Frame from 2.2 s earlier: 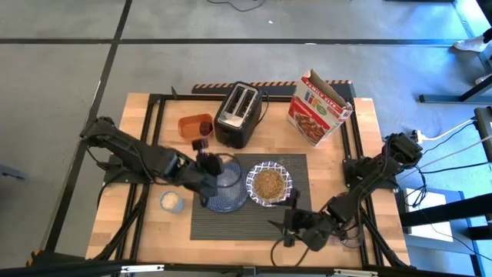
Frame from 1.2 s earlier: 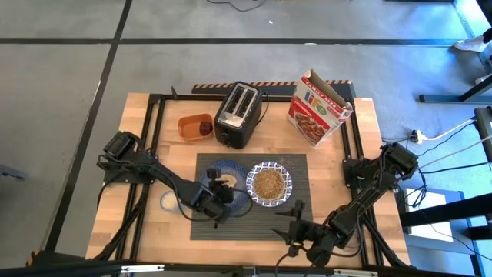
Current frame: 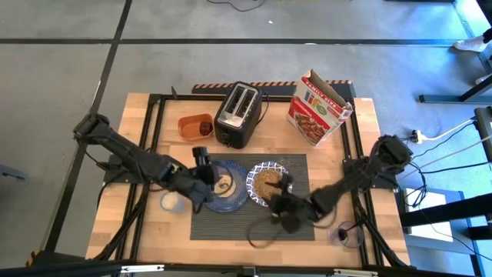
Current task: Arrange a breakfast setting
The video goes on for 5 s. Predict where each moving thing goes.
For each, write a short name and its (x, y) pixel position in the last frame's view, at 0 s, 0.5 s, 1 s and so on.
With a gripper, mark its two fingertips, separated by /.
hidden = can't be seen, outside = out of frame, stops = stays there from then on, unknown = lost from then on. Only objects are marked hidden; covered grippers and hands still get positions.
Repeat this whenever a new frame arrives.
robot's left gripper: (221, 163)/(222, 176) (200, 128)/(208, 143) (195, 116)/(205, 133) (194, 116)/(207, 128) (199, 117)/(212, 129) (200, 120)/(212, 130) (201, 122)/(210, 129) (201, 122)/(209, 129) (199, 119)/(208, 126) (199, 118)/(207, 126) (205, 128)/(210, 137)
robot's right gripper: (261, 197)/(265, 183) (259, 181)/(261, 168) (260, 183)/(261, 170) (260, 184)/(261, 171) (260, 184)/(261, 171) (260, 184)/(261, 171) (260, 184)/(261, 171) (260, 184)/(261, 171) (260, 184)/(261, 171) (260, 184)/(261, 171) (263, 188)/(264, 174)

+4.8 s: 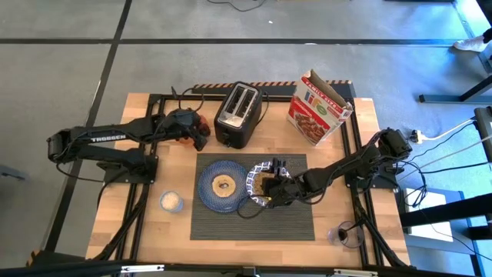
dark red plum: (203, 129) (211, 148) (233, 154) (242, 155) stops
robot's left gripper: (202, 123)/(209, 131) (211, 140)/(215, 150) (233, 146)/(236, 157) (244, 144)/(248, 153) (244, 148)/(248, 156) (245, 148)/(249, 156) (244, 148)/(249, 158) (244, 149)/(250, 162) (243, 145)/(249, 159) (238, 147)/(243, 163) (238, 162)/(239, 180)
robot's right gripper: (260, 185)/(262, 172) (269, 190)/(271, 176) (274, 190)/(277, 176) stops

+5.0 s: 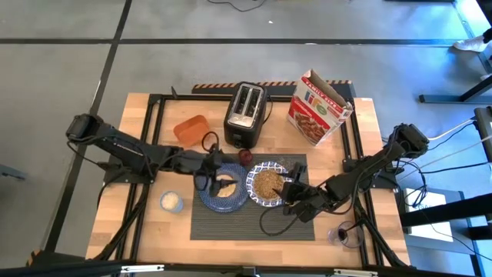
robot's left gripper: (238, 162)/(239, 180) (235, 173)/(235, 192) (236, 181)/(235, 200) (241, 186)/(239, 205) (238, 194)/(236, 214) stops
robot's right gripper: (273, 188)/(277, 174) (270, 190)/(274, 177) (269, 197)/(272, 183) (290, 203)/(290, 188) (323, 201)/(326, 188) (354, 214)/(362, 204) (357, 228)/(365, 217) (355, 228)/(359, 222) (356, 226)/(358, 223) (357, 225)/(357, 224) (362, 224)/(362, 223)

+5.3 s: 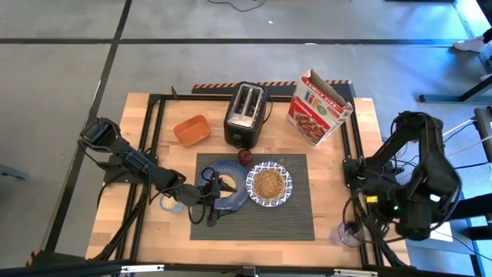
black spoon: (361, 224) (341, 207) (304, 190) (274, 191) (260, 188) (258, 184) (249, 181) (237, 177) (234, 180) (241, 190) (241, 192)
robot's left gripper: (238, 192)/(237, 211) (238, 192)/(237, 211) (240, 192)/(238, 212) (240, 187)/(240, 207) (242, 188)/(241, 209) (240, 172)/(243, 192) (241, 181)/(241, 189) (241, 178)/(242, 179) (228, 181)/(228, 182) (239, 187)/(239, 187) (239, 189)/(239, 189)
robot's right gripper: (370, 217)/(370, 217) (356, 203)/(356, 203) (326, 191)/(326, 191) (290, 198)/(290, 198) (282, 185)/(282, 185) (281, 186)/(281, 186) (281, 185)/(281, 185) (281, 186)/(280, 184) (280, 200)/(279, 187) (253, 197)/(255, 185) (241, 196)/(242, 189)

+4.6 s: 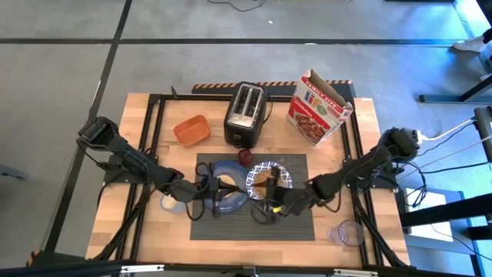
black spoon: (242, 192) (241, 192) (241, 192) (258, 193) (283, 197) (300, 193) (301, 188) (301, 186) stops
robot's left gripper: (239, 188)/(239, 189) (239, 189)/(239, 190) (239, 189)/(239, 189) (235, 187)/(236, 196) (232, 189)/(233, 199) (232, 189)/(233, 199) (232, 189)/(233, 199) (232, 189)/(233, 199) (232, 189)/(233, 199) (232, 189)/(233, 199) (230, 187)/(229, 189)
robot's right gripper: (249, 197)/(251, 186) (240, 196)/(241, 190) (241, 190)/(241, 189) (252, 188)/(252, 188) (291, 176)/(291, 176) (303, 172)/(303, 172) (301, 168)/(301, 168) (302, 169)/(303, 169) (302, 169)/(305, 168) (297, 175)/(299, 173) (286, 182)/(287, 178)

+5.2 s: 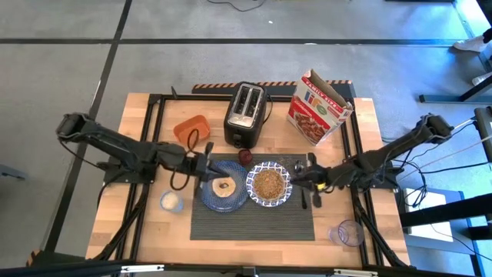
robot's left gripper: (230, 178)/(230, 178) (213, 164)/(213, 165) (205, 156)/(205, 156) (199, 156)/(199, 157) (195, 156)/(195, 156) (195, 151)/(195, 151) stops
robot's right gripper: (289, 183)/(289, 182) (308, 173)/(308, 173) (313, 172)/(313, 171) (312, 169)/(312, 169) (313, 170)/(313, 170) (312, 169)/(312, 169) (309, 161)/(309, 161) stops

